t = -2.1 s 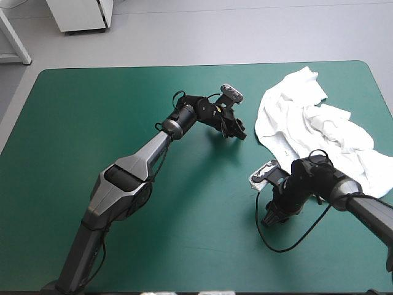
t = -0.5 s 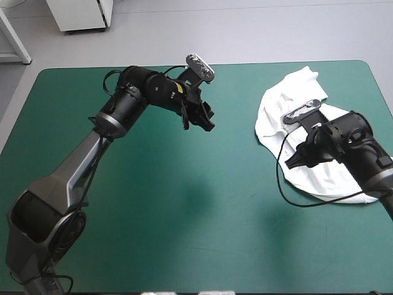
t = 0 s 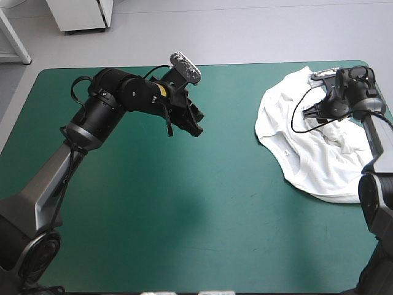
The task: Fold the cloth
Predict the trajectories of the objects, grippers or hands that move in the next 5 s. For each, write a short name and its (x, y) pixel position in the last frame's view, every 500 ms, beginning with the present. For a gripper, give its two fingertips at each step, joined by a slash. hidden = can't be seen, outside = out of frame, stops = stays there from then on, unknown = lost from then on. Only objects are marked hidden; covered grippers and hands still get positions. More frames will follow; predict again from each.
white T-shirt: (318, 140) (318, 140) (317, 141) (281, 154) (245, 168) (210, 182) stops
left gripper: (196, 109)/(203, 117) (194, 111)/(201, 119) (188, 111)/(194, 119) (175, 113)/(181, 120) (161, 115)/(167, 121) (147, 117)/(153, 123) (123, 134)/(127, 140) (128, 135)/(128, 145) (138, 142)/(136, 152) (145, 152)/(143, 156) (147, 155)/(146, 158)
right gripper: (317, 106)/(322, 122) (314, 111)/(314, 126) (314, 122)/(315, 126) (272, 139)/(274, 143) (231, 155)/(233, 159) (192, 169)/(195, 174) (237, 129)/(250, 144) (274, 162)/(287, 180) (282, 177)/(295, 197) (281, 184)/(294, 203) (276, 195)/(289, 214)

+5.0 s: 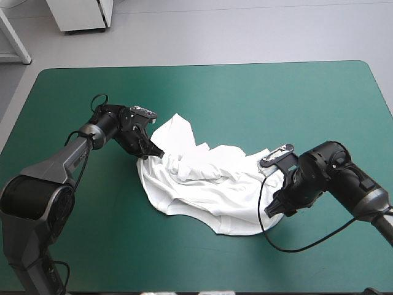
white T-shirt: (210, 182) (210, 182) (210, 182) (208, 180) (205, 179) (193, 145) (183, 119) (230, 168) (231, 165) (228, 164) (227, 170)
left gripper: (147, 155)/(146, 158) (147, 155)/(146, 158) (147, 155)/(145, 158) (144, 155)/(142, 158) (141, 155)/(139, 158) (111, 103)/(110, 108) (21, 23)/(20, 27) (18, 69)/(20, 77) (85, 43)/(86, 49) (124, 41)/(123, 47) (144, 61)/(143, 66)
right gripper: (276, 195)/(290, 214) (272, 198)/(281, 214) (274, 215)/(277, 220) (271, 206)/(274, 210) (268, 198)/(271, 201) (279, 115)/(281, 120) outside outside (313, 48)/(314, 53) (303, 60)/(305, 65) (288, 78)/(290, 83)

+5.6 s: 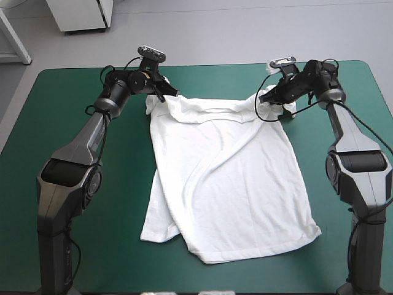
white T-shirt: (225, 176) (225, 176) (225, 176) (225, 176) (225, 176) (225, 176) (225, 176) (225, 176) (225, 175) (224, 169) (222, 155)
left gripper: (166, 82)/(165, 86) (147, 89)/(155, 104) (130, 153)/(138, 172) (147, 203)/(147, 223) (155, 219)/(153, 238) (153, 224)/(150, 238) (149, 227)/(146, 235) (147, 229)/(144, 233) (147, 225)/(145, 229) (147, 221)/(146, 225) outside
right gripper: (273, 98)/(274, 103) (289, 91)/(291, 105) (309, 136)/(318, 157) (310, 181)/(321, 202) (311, 182)/(322, 203) (308, 195)/(319, 215) (304, 210)/(314, 229) (304, 224)/(311, 236) (304, 228)/(306, 232) (300, 224)/(302, 228) outside

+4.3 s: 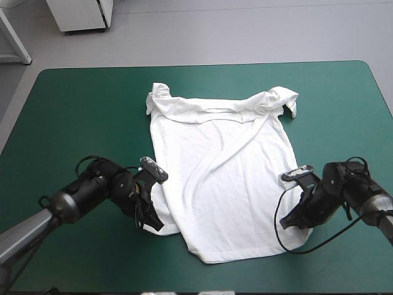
white T-shirt: (225, 175) (223, 161) (221, 147) (219, 133) (219, 98) (219, 62) (219, 28) (219, 63) (219, 84) (218, 104) (218, 130)
left gripper: (147, 221)/(146, 225) outside outside outside outside outside outside (135, 53)/(134, 57) (137, 67)/(136, 70) (131, 114)/(129, 118) (119, 178)/(118, 183)
right gripper: (300, 224)/(302, 228) outside outside outside outside outside outside (295, 49)/(296, 53) (298, 82)/(300, 86) (307, 129)/(308, 134) (316, 174)/(318, 178)

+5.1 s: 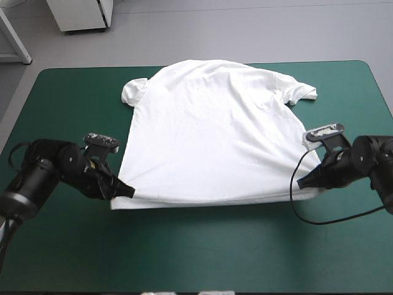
white T-shirt: (217, 136) (217, 155) (218, 164) (219, 167) (219, 168) (219, 168) (219, 168) (219, 168) (218, 167) (218, 167) (216, 166)
left gripper: (117, 193)/(115, 197) (115, 225)/(113, 230) (112, 240)/(110, 245) (115, 210)/(110, 227) (129, 156)/(124, 174) (139, 133)/(135, 149) (141, 137)/(139, 150) (141, 143)/(140, 147) (139, 139)/(138, 143) (137, 134)/(136, 139) (131, 127)/(130, 131)
right gripper: (318, 184)/(320, 188) (322, 226)/(323, 231) (324, 244)/(327, 248) (323, 224)/(331, 242) (309, 157)/(316, 179) (299, 120)/(305, 138) (301, 120)/(306, 138) (301, 125)/(304, 141) (297, 127)/(300, 139) (293, 129)/(295, 137) (293, 125)/(294, 129)

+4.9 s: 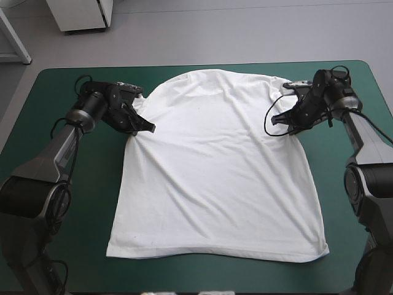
white T-shirt: (218, 167) (208, 159) (205, 134) (207, 111) (201, 67) (212, 87) (218, 113) (214, 136) (209, 158) (209, 167) (209, 171)
left gripper: (136, 131)/(134, 135) (113, 110)/(112, 114) (91, 77)/(90, 83) (96, 45)/(95, 51) (109, 10)/(108, 15) (123, 47)/(123, 52) (125, 105)/(124, 110) (122, 160)/(121, 164) (117, 196)/(116, 201) (110, 207)/(109, 213) (108, 158)/(104, 179)
right gripper: (290, 130)/(292, 135) (304, 101)/(305, 106) (322, 67)/(324, 73) (319, 39)/(320, 45) (310, 15)/(311, 21) (309, 52)/(310, 57) (306, 105)/(307, 109) (309, 156)/(311, 160) (307, 193)/(308, 197) (310, 206)/(313, 213) (309, 160)/(318, 179)

